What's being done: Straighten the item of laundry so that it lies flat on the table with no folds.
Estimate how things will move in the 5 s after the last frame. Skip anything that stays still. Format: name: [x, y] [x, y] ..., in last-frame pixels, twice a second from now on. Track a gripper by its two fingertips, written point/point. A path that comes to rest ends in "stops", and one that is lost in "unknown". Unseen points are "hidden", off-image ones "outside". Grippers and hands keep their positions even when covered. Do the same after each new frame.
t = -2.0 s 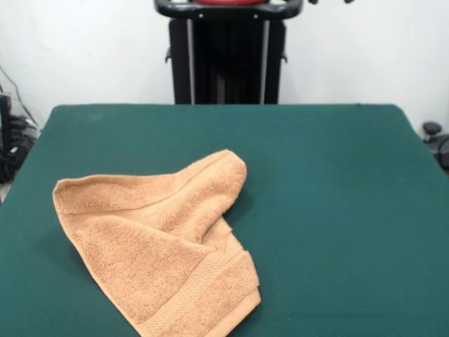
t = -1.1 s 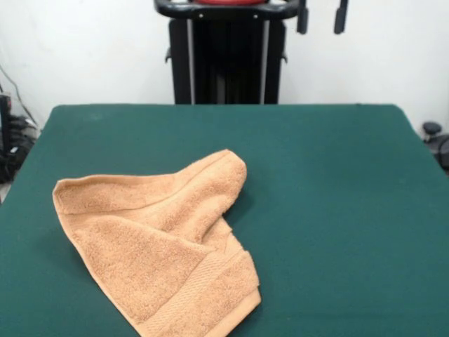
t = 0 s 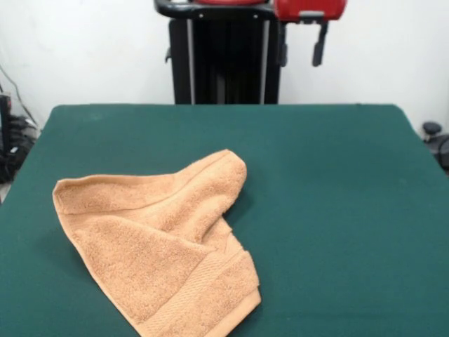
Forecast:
gripper: [309, 68]/[283, 68] [290, 83]/[263, 82] [279, 94]/[253, 93] [254, 97]/[227, 96] [244, 99]/[216, 96] [234, 107]/[206, 104] [215, 115]/[188, 111] [183, 101]/[159, 93] [153, 95]/[132, 83] [138, 112]/[123, 99] [148, 124]/[134, 110]

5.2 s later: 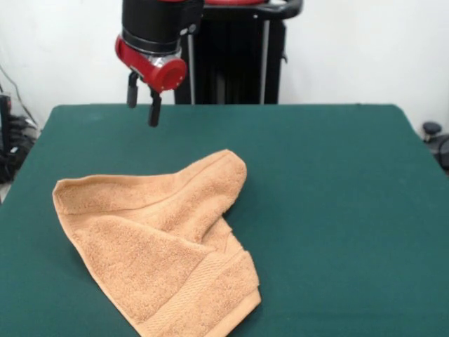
gripper: [150, 125]/[135, 111] [140, 126]/[126, 112] [120, 136]/[107, 122] [112, 145]/[98, 130] [103, 150]/[88, 135] [108, 166]/[91, 150] [107, 170]/[91, 154] [105, 179]/[89, 163] [116, 190]/[100, 174] [116, 194]/[101, 178] [109, 199]/[95, 183]

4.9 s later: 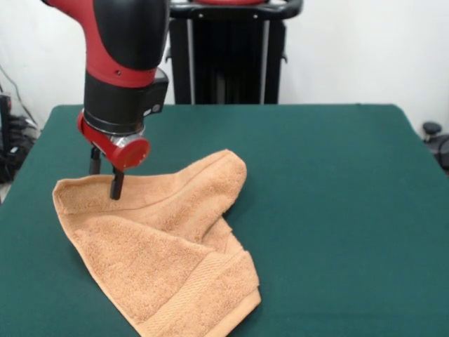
orange towel: [163, 243] [163, 243] [163, 243] [163, 244] [163, 244] [164, 244] [162, 243] [164, 239] [176, 236] [190, 236] [199, 237]
gripper: [113, 197]/[98, 181] [105, 199]/[91, 184] [104, 200]/[90, 184] [99, 193]/[99, 193] [104, 196]/[104, 196] [106, 196]/[106, 196] [99, 185]/[99, 185] [105, 177]/[105, 177] [138, 168]/[138, 168] [190, 157]/[190, 157] [224, 157]/[224, 157]

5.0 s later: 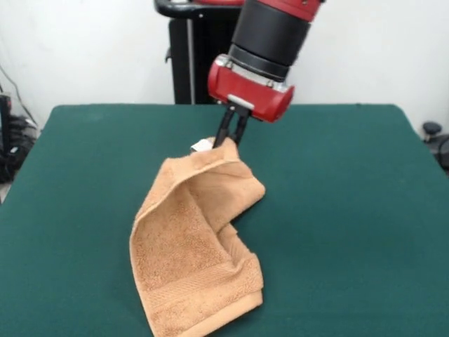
orange towel: [199, 237] [210, 234] [228, 225] [243, 216] [257, 209] [272, 209] [290, 218] [295, 219] [316, 238] [322, 241] [324, 241]
gripper: [226, 157]/[226, 157] [265, 167]/[265, 167] [303, 171]/[303, 171] [322, 170]/[322, 170] [352, 168]/[352, 168] [381, 164]/[381, 164] [408, 165]/[408, 165] [407, 173]/[407, 173] [400, 179]/[400, 179] [400, 173]/[400, 173] [407, 172]/[407, 172]

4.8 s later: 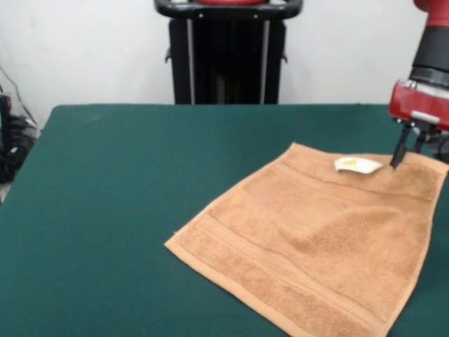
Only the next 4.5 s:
gripper: [406, 171]/[406, 171] [422, 176]/[393, 166] [419, 172]/[390, 163] [416, 148]/[387, 140] [375, 109]/[348, 102] [343, 110]/[317, 103] [345, 114]/[318, 107] stops

